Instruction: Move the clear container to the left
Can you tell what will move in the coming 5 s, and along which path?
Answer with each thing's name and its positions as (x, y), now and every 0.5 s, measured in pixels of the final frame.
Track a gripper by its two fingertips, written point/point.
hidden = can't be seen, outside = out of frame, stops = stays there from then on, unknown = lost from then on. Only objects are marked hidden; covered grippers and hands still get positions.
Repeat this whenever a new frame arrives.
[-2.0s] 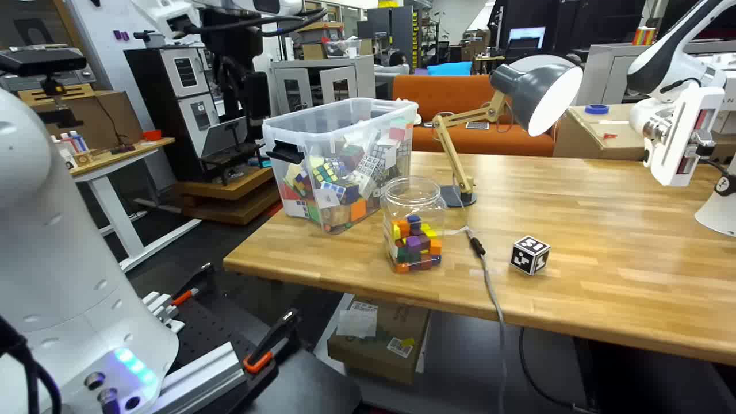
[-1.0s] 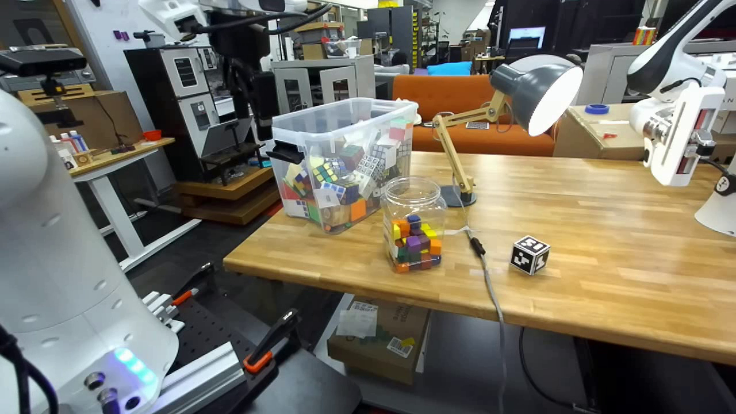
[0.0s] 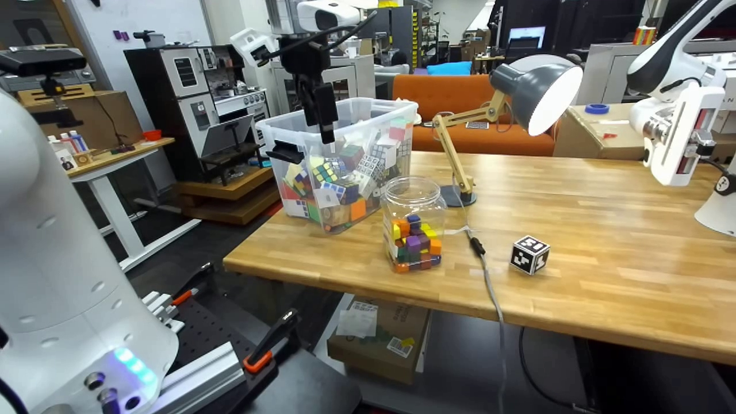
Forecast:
gripper: (330, 141)/(313, 125) (335, 139)/(318, 123) (376, 143)/(359, 126) (375, 139)/(357, 122) (392, 160)/(379, 141) (415, 184)/(404, 167) (417, 203)/(410, 184) (418, 216)/(413, 197) (418, 224)/(415, 209) (417, 221)/(416, 216) (416, 218)/(416, 216)

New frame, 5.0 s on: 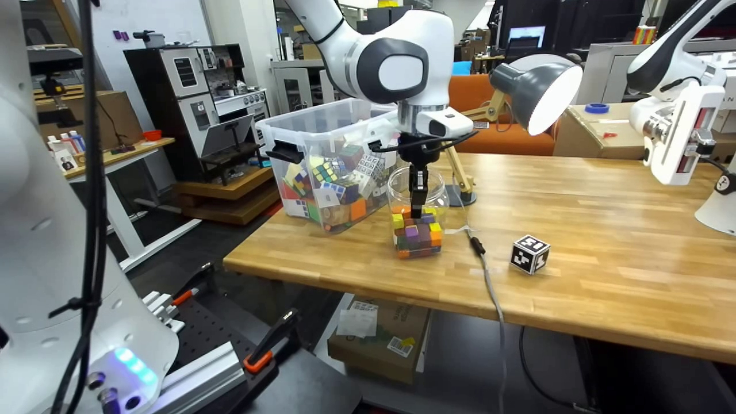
clear jar of colored blocks: (416, 213) (418, 203) (416, 189) (407, 193) (411, 184) (418, 167) (407, 187) (389, 194) (368, 208) (361, 214) (353, 220)
gripper: (416, 218)/(416, 216) (419, 206)/(419, 204) (419, 190)/(418, 188) (411, 193)/(410, 192) (417, 183)/(416, 182) (427, 160)/(426, 158) (416, 185)/(415, 184) (404, 187)/(402, 186) (387, 199)/(384, 198) (379, 200)/(376, 199) (372, 206)/(370, 206)

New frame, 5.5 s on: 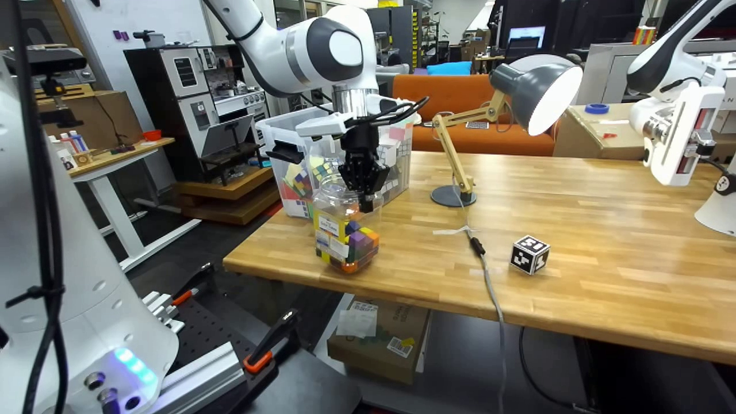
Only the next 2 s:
gripper: (369, 211)/(366, 210) (362, 217)/(359, 216) (361, 211)/(349, 206) (369, 193)/(346, 183) (373, 158)/(351, 146)

